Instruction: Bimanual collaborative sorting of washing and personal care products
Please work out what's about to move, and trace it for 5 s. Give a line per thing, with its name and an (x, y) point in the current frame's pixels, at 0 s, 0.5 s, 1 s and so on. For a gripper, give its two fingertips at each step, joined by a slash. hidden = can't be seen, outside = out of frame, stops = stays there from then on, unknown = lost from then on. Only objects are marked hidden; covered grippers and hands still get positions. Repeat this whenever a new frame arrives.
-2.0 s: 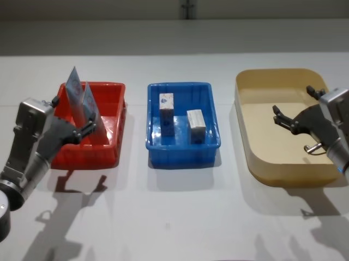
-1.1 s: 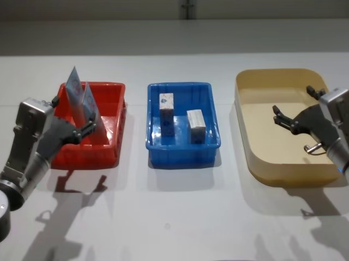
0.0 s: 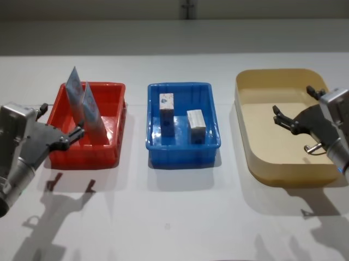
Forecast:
left gripper: (45, 105)/(82, 123) (43, 113)/(80, 129) (52, 117)/(87, 131) (58, 116)/(92, 128) (65, 114)/(98, 123) (72, 111)/(103, 119) (75, 109)/(106, 117) (79, 106)/(109, 115) (82, 104)/(111, 113) (84, 104)/(110, 112) (89, 106)/(106, 111)

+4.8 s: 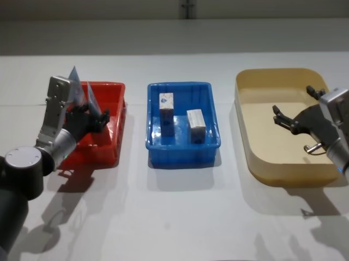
light blue cosmetic tube: (98, 115) (98, 115) (98, 114) (96, 104) (84, 94) (71, 96) (89, 104) (127, 110) (160, 116) (180, 122) (193, 127)
left gripper: (87, 106)/(107, 111) (92, 107)/(104, 110) (94, 107)/(102, 109) (91, 98)/(100, 100) (79, 89)/(88, 92) (65, 90)/(74, 93) (83, 99)/(92, 103) (124, 106)/(132, 111) (159, 111)/(166, 117) (180, 116)/(186, 122) (194, 122)/(200, 128)

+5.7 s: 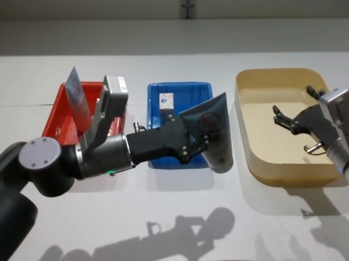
right gripper: (274, 107)/(309, 88) (267, 113)/(300, 92) (258, 126)/(286, 101) (246, 142)/(268, 113) (234, 153)/(251, 119) (221, 157)/(235, 121) (206, 159)/(220, 121) (199, 158)/(211, 124) (197, 156)/(207, 130) (195, 153)/(202, 135) (195, 153)/(201, 136)

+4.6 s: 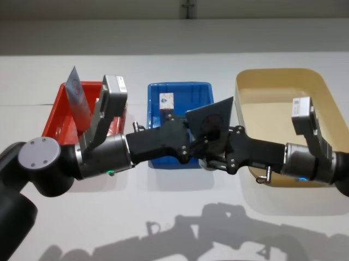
light blue cosmetic tube: (210, 134) (210, 134) (209, 134) (209, 134) (213, 132) (232, 125) (250, 115) (268, 100) (282, 89) (279, 88) (278, 88)
left gripper: (214, 128)/(219, 135) (214, 126)/(220, 137) (213, 124)/(221, 139) (211, 119)/(223, 143) (208, 113)/(225, 146) stops
right gripper: (195, 153)/(201, 136) (195, 153)/(201, 136) (195, 152)/(201, 136) (195, 152)/(201, 136) (199, 150)/(204, 135) (216, 142)/(222, 127) (234, 130)/(241, 117) (252, 113)/(261, 102) (267, 100)/(277, 90) stops

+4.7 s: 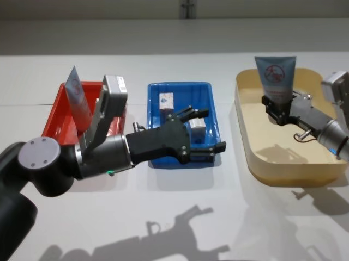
light blue cosmetic tube: (277, 88) (278, 89) (279, 90) (283, 92) (286, 96) (287, 102) (275, 108) (261, 114) (263, 116) stops
right gripper: (263, 98)/(274, 89) (266, 99)/(276, 90) (268, 100)/(279, 91) (272, 102)/(284, 94) (275, 106)/(287, 98) (275, 108)/(290, 99) (272, 109)/(294, 100) (270, 108)/(299, 99) (273, 100)/(303, 89) (275, 96)/(307, 84) (278, 94)/(310, 81)

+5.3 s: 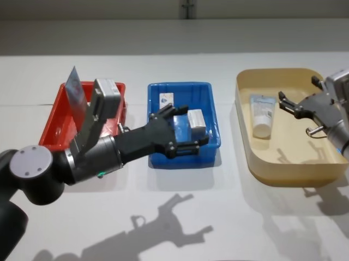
left gripper: (187, 109)/(208, 140) (156, 105)/(182, 129) (124, 101)/(153, 124) (91, 100)/(123, 119) (61, 99)/(97, 116) (57, 98)/(93, 115) stops
right gripper: (281, 94)/(314, 79) (278, 101)/(311, 83) (274, 107)/(309, 88) (274, 107)/(309, 88) (274, 107)/(309, 88) (274, 113)/(308, 93) (269, 124)/(301, 102) (254, 130)/(283, 106) (238, 134)/(264, 110) (224, 133)/(250, 111) (212, 130)/(239, 110)

